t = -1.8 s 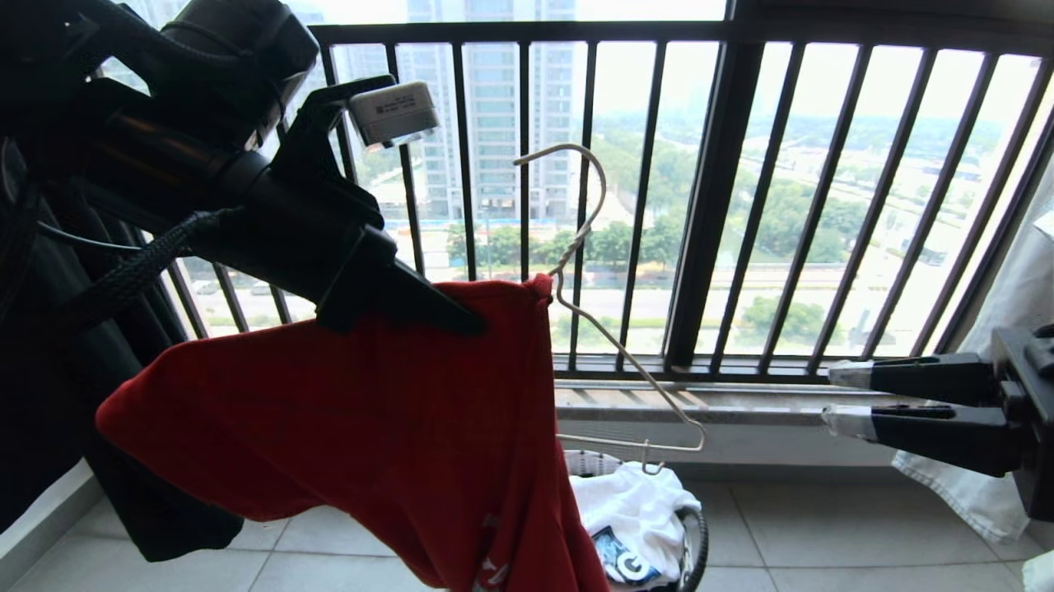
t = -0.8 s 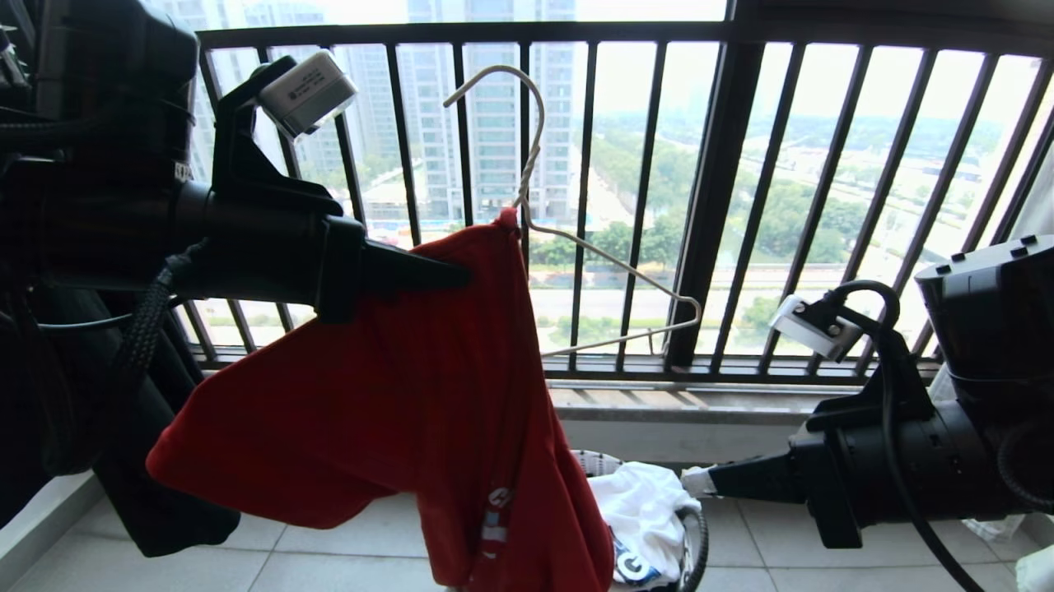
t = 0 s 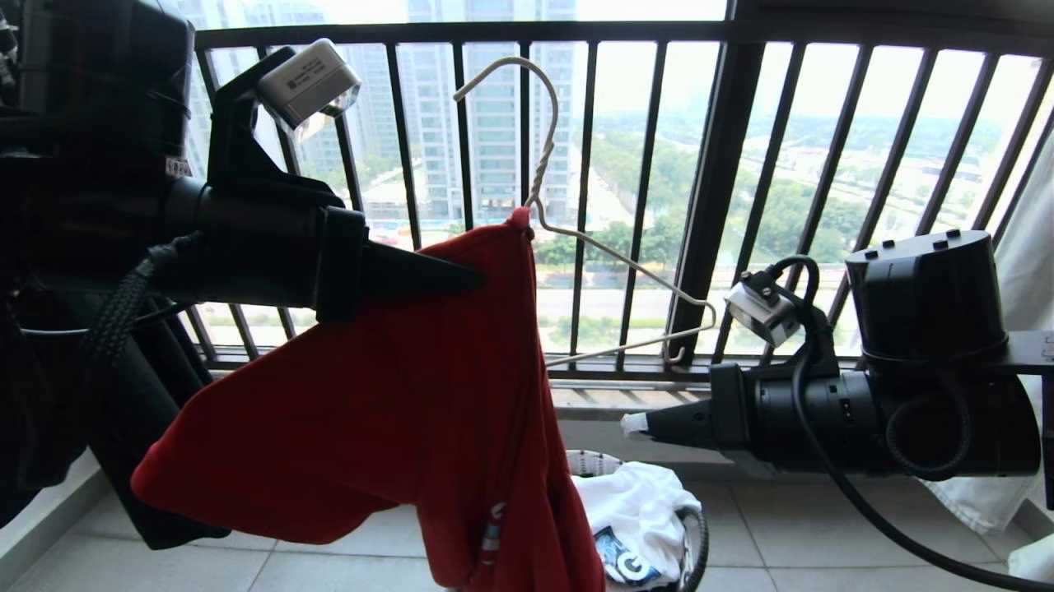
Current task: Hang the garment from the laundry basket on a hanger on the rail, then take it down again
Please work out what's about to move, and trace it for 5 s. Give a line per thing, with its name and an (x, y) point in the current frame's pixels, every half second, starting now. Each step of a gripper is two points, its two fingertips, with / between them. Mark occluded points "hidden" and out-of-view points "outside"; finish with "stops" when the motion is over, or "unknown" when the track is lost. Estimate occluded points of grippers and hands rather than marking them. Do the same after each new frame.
red printed T-shirt: (402, 414) (411, 396) (412, 395) (414, 395) (417, 395) (419, 395) (421, 395) (431, 390) (441, 385) (450, 383) (459, 380)
metal wire hanger: (519, 265) (525, 231) (528, 227) (529, 227) (529, 227) (530, 228) (530, 228) (520, 216) (507, 202) stops
robot's left gripper: (475, 271)/(479, 272) (480, 237)/(485, 236) (484, 237)/(488, 237) (489, 238)/(493, 238) (487, 238)/(492, 238) (492, 241)/(497, 241) (492, 239)/(497, 239) (480, 219)/(485, 219) (472, 214)/(476, 213) stops
robot's right gripper: (629, 426)/(630, 426) (604, 423)/(631, 437) (569, 410)/(626, 430) (553, 412)/(630, 426) (569, 395)/(650, 410) (559, 403)/(642, 415) (537, 442)/(625, 444) (565, 442)/(655, 433) (617, 402)/(710, 390) (662, 361)/(758, 352) (684, 352)/(759, 345)

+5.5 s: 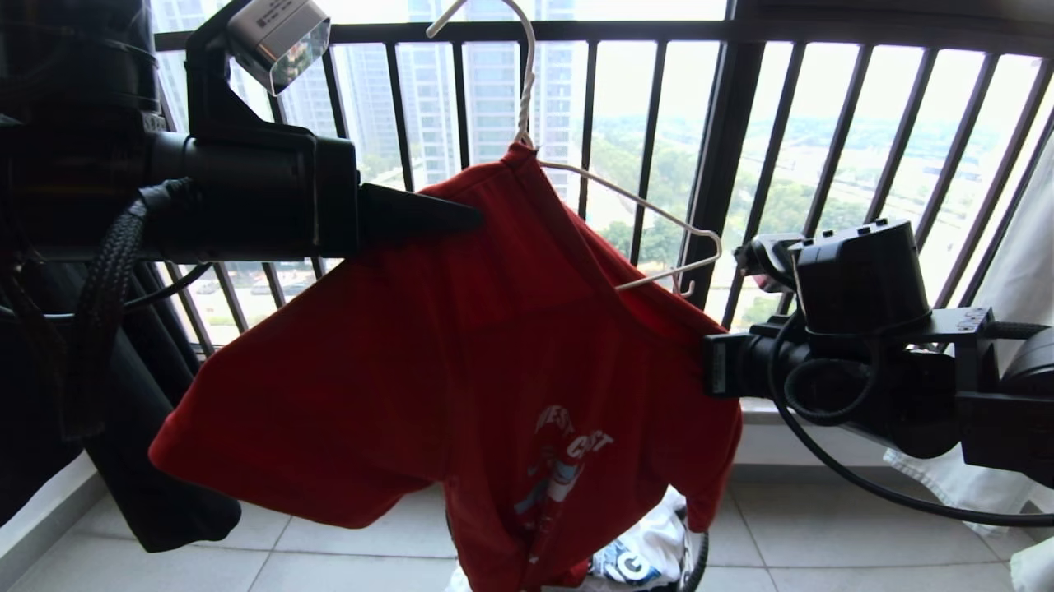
red printed T-shirt: (468, 378) (488, 396) (501, 385) (501, 380) (511, 382) (517, 389) (521, 397) (518, 400) (515, 404) (526, 410) (537, 408)
metal wire hanger: (517, 199) (539, 224) (554, 206) (555, 194) (562, 203) (569, 213) (576, 224) (578, 226) (581, 228) (589, 243) (592, 248)
robot's left gripper: (471, 213)/(476, 212) (500, 241)/(505, 240) (514, 229)/(518, 227) (515, 209)/(520, 207) (525, 220)/(529, 219) (539, 238)/(544, 236) (550, 247)/(555, 246) (549, 244)/(554, 243) (548, 242)/(553, 241) (560, 259)/(565, 258) (565, 271)/(571, 270)
robot's right gripper: (716, 347)/(719, 347) (722, 339)/(724, 339) (719, 349)/(721, 349) (707, 362)/(709, 362) (732, 337)/(734, 337) (749, 329)/(750, 329) (736, 341)/(738, 342) (714, 366)/(715, 366) (703, 372)/(705, 373) (730, 345)/(732, 345) (748, 330)/(749, 330)

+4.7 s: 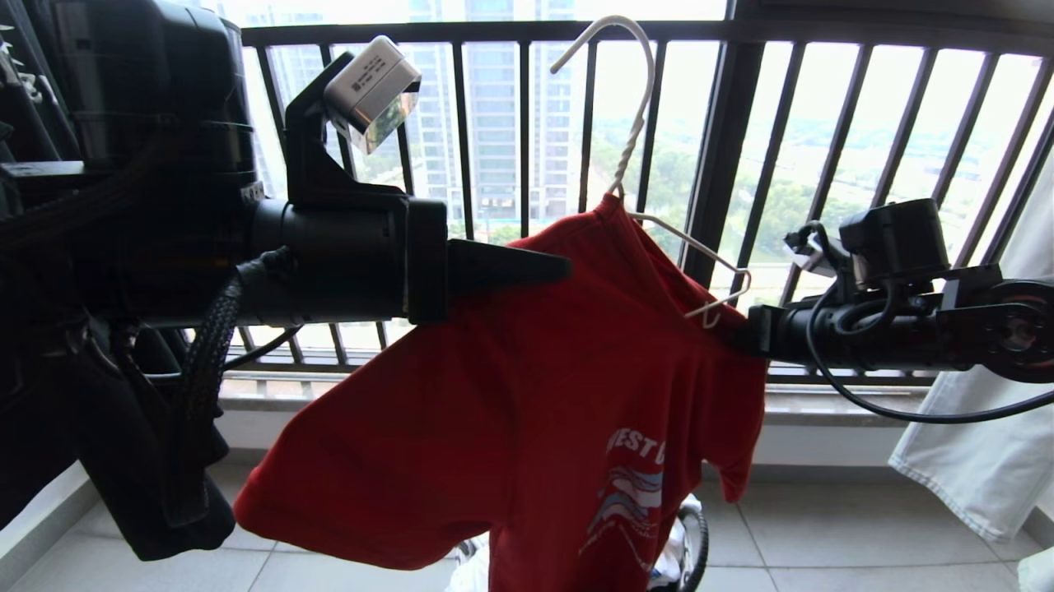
red printed T-shirt: (529, 409) (541, 407) (553, 405) (568, 413) (568, 414) (558, 408) (559, 418) (563, 430) (576, 455) (598, 462) (618, 447)
metal wire hanger: (590, 245) (593, 249) (597, 253) (603, 273) (601, 273) (595, 256) (593, 261) (593, 271) (593, 314) (607, 333) (616, 340)
robot's left gripper: (560, 260)/(566, 260) (568, 275)/(574, 275) (560, 263)/(565, 264) (564, 282)/(569, 283) (560, 285)/(565, 286) (547, 273)/(552, 274) (542, 267)/(547, 268) (545, 289)/(550, 291) (550, 330)/(554, 335) (560, 349)/(564, 354) (574, 350)/(579, 354)
robot's right gripper: (736, 340)/(737, 341) (750, 327)/(752, 327) (755, 333)/(756, 333) (767, 328)/(768, 329) (778, 338)/(779, 338) (780, 342)/(781, 342) (803, 345)/(805, 346) (803, 358)/(804, 358) (792, 355)/(794, 356) (793, 355)/(795, 355) (777, 317)/(779, 317)

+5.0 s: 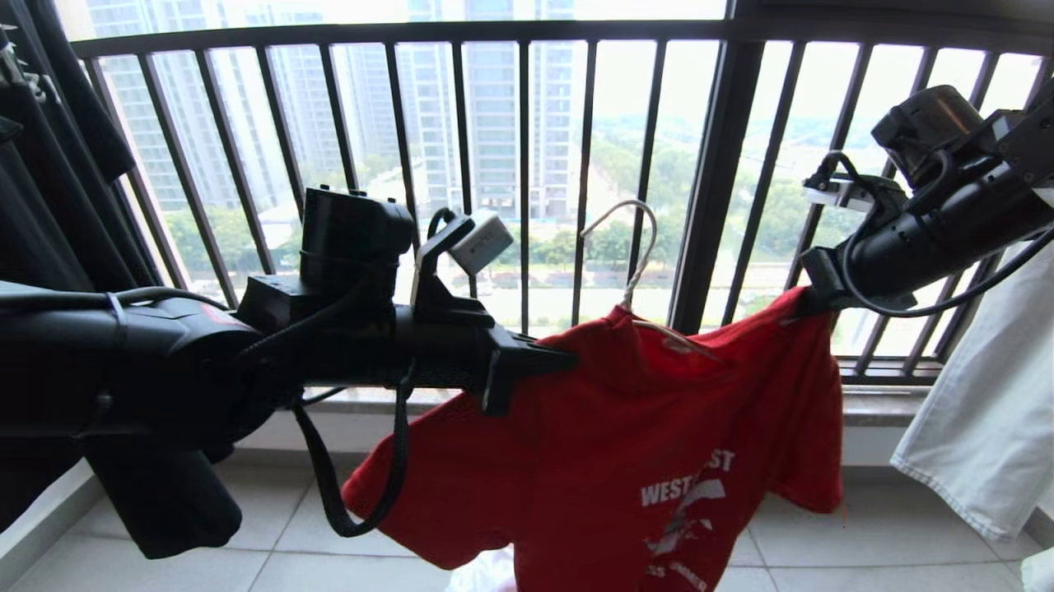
red printed T-shirt: (618, 447) (633, 418) (662, 394) (686, 375) (689, 350) (690, 318) (702, 302) (705, 307) (679, 289) (681, 293) (689, 296)
metal wire hanger: (616, 340) (629, 310) (660, 297) (685, 271) (680, 233) (672, 201) (672, 190) (675, 197) (680, 186) (675, 196) (674, 193)
robot's left gripper: (574, 350)/(579, 354) (595, 331)/(600, 333) (636, 329)/(642, 333) (669, 304)/(676, 307) (660, 260)/(668, 262) (653, 234)/(661, 235) (651, 228)/(660, 229) (671, 240)/(681, 242) (661, 221)/(670, 223) stops
robot's right gripper: (777, 317)/(779, 317) (740, 246)/(741, 246) (744, 191)/(746, 191) (742, 161)/(744, 160) (733, 147)/(735, 147) (708, 141)/(710, 140) (689, 142)/(691, 141) (673, 151)/(675, 150) (679, 175)/(681, 174) (676, 169)/(679, 168) (656, 187)/(710, 160)

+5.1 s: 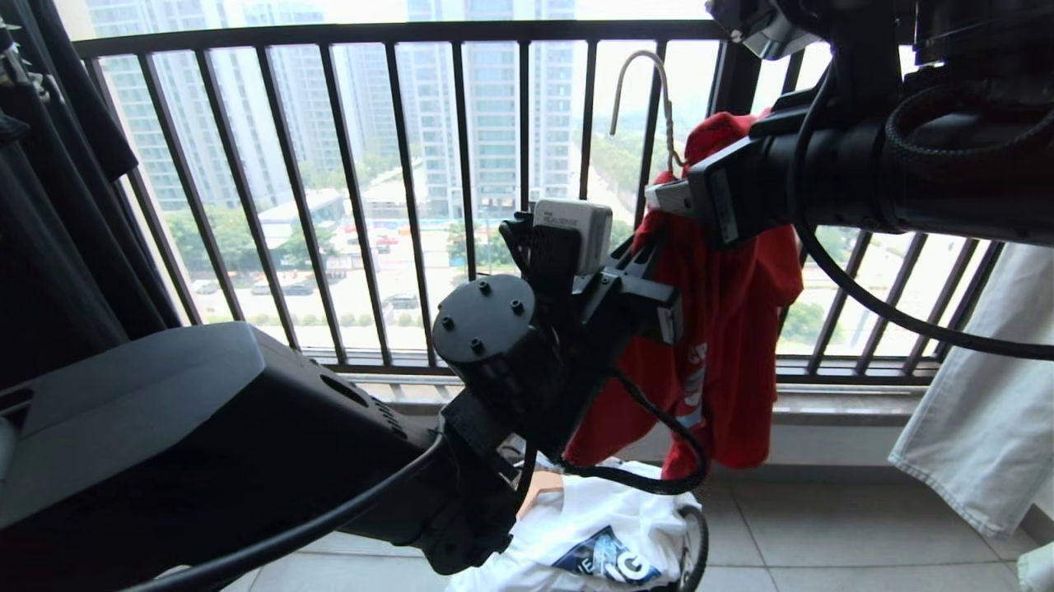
red printed T-shirt: (690, 296) (653, 264) (639, 252) (615, 243) (573, 242) (564, 258) (558, 260) (548, 254) (553, 255) stops
metal wire hanger: (674, 192) (649, 160) (631, 145) (594, 119) (567, 105) (552, 99) (548, 94) (546, 91) (545, 87) (546, 89) (548, 96)
robot's left gripper: (655, 225)/(664, 226) (631, 197)/(640, 198) (611, 177)/(620, 177) (571, 144)/(579, 143) (548, 127)/(555, 124) (526, 122)/(532, 119) stops
robot's right gripper: (655, 192)/(715, 161) (664, 200)/(753, 152) (691, 189)/(796, 138) (777, 224)/(817, 206) (761, 210)/(763, 210) (724, 251)/(733, 248) (651, 289)/(704, 265) (611, 277)/(679, 236) (622, 258)/(658, 236) (670, 226)/(671, 225) (695, 180)/(697, 180)

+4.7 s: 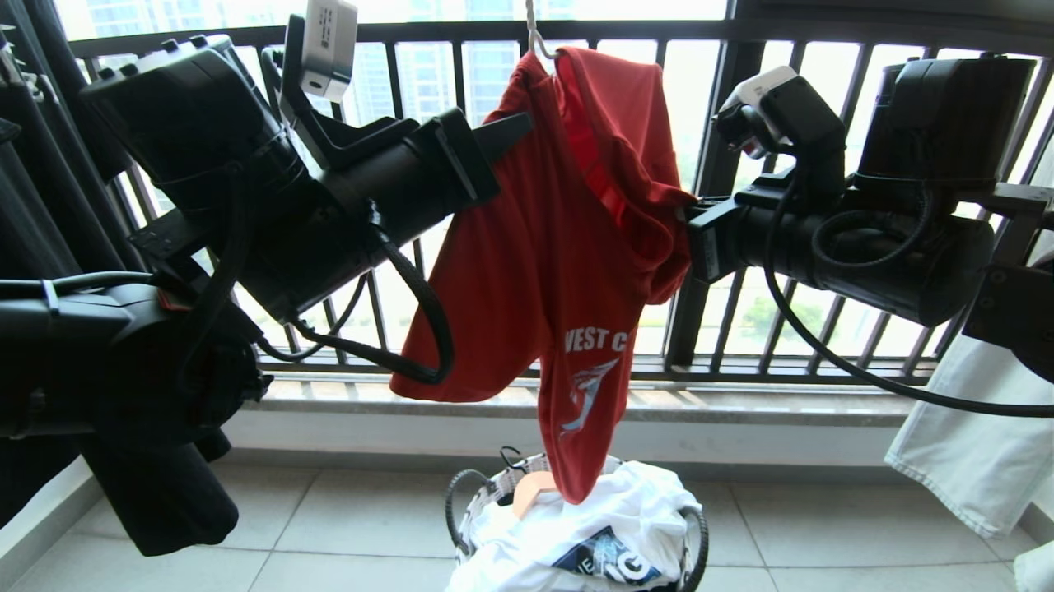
red printed T-shirt: (552, 255) (558, 264) (565, 272) (568, 278) (562, 278) (555, 278) (553, 276) (549, 271) (552, 271) stops
metal wire hanger: (547, 92) (549, 100) (550, 108) (551, 113) (548, 113) (546, 112) (545, 110) (543, 107) (542, 104) stops
robot's left gripper: (521, 117)/(527, 114) (526, 132)/(532, 130) (528, 143)/(534, 141) (527, 140)/(534, 138) (523, 136)/(529, 134) (524, 138)/(531, 136) (523, 134)/(529, 133) (522, 132)/(528, 130) (520, 129)/(527, 127) stops
robot's right gripper: (685, 205)/(686, 204) (707, 153)/(709, 153) (723, 136)/(725, 135) (688, 199)/(737, 178) (649, 260)/(721, 221) (623, 213)/(708, 171) (597, 170)/(688, 137) (578, 160)/(672, 132) (571, 167)/(663, 141) (598, 165)/(651, 150) (637, 166)/(639, 165)

